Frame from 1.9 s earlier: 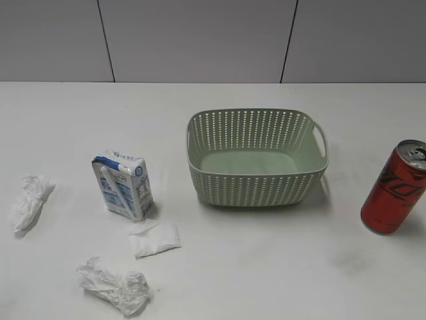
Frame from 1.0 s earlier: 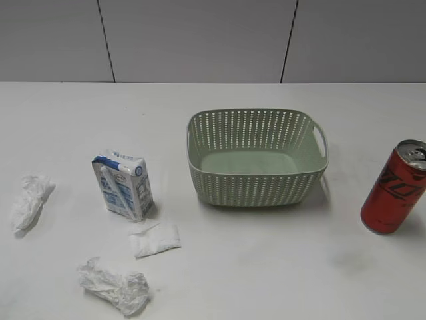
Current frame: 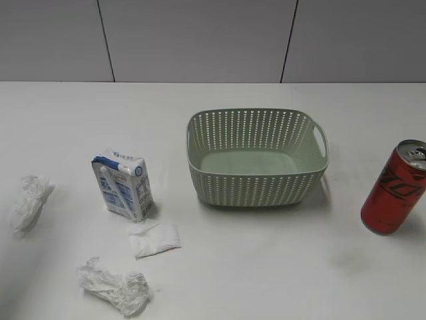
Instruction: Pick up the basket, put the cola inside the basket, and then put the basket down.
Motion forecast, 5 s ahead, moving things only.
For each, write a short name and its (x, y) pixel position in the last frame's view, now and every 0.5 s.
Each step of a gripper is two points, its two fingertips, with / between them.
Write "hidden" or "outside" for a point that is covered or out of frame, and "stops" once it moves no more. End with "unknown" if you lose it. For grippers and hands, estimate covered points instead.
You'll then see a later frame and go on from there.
green perforated basket: (258, 157) (258, 157) (258, 157) (258, 157) (261, 160) (258, 139) (246, 136) (247, 167) (250, 190) (251, 194) (252, 197)
robot's left gripper: outside (65, 70)/(104, 73) (162, 126)/(197, 130) (183, 161)/(216, 162) (196, 161)/(200, 161) (196, 151)/(196, 151) (165, 128)/(165, 128) (152, 197)/(153, 197) (175, 186)/(175, 186) (174, 201)/(175, 201) (175, 200)/(175, 200)
robot's right gripper: outside outside outside outside outside outside outside outside outside (414, 126)/outside (388, 147)/outside

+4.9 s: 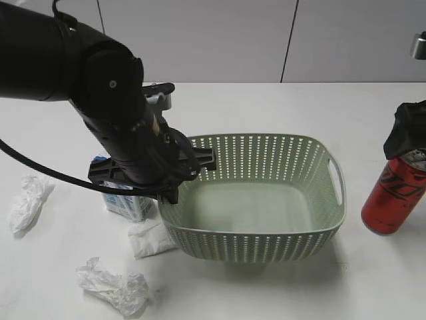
green perforated basket: (252, 197) (252, 197) (252, 197) (251, 197) (250, 198) (249, 199) (248, 200) (247, 202) (248, 202) (256, 185) (272, 167)
red cola can: (397, 187) (396, 187) (412, 156) (345, 128) (296, 130) (275, 174) (269, 184) (266, 186) (267, 185) (273, 168) (286, 152)
robot's left gripper: (175, 200)/(175, 200) (174, 200)/(175, 200) (174, 200)/(175, 200) (173, 199)/(173, 199) (173, 198)/(173, 198) (172, 199)/(173, 199) (172, 198)/(173, 198) (171, 200)/(171, 200) (170, 203)/(170, 203) (186, 191)/(186, 191) (202, 166)/(202, 166)
robot's right gripper: (391, 143)/outside (385, 166)/(421, 169) (405, 132)/outside (384, 10)/(423, 12) (252, 126)/(285, 115) (245, 174)/(277, 162) (234, 121)/(278, 110) (378, 59)/(423, 60) outside outside outside

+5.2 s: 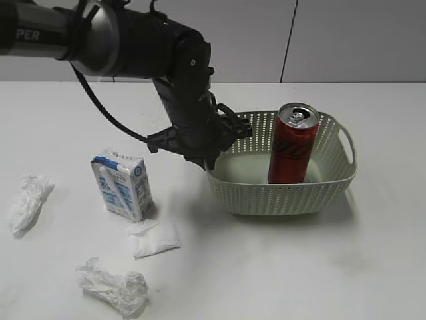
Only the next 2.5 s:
green perforated basket: (280, 163) (274, 162) stops
red cola can: (293, 147) (286, 147) stops
robot's left gripper: (212, 167)/(212, 167) (204, 161)/(205, 161) (187, 145)/(224, 144) (105, 57)/(144, 56) outside/(34, 78) outside

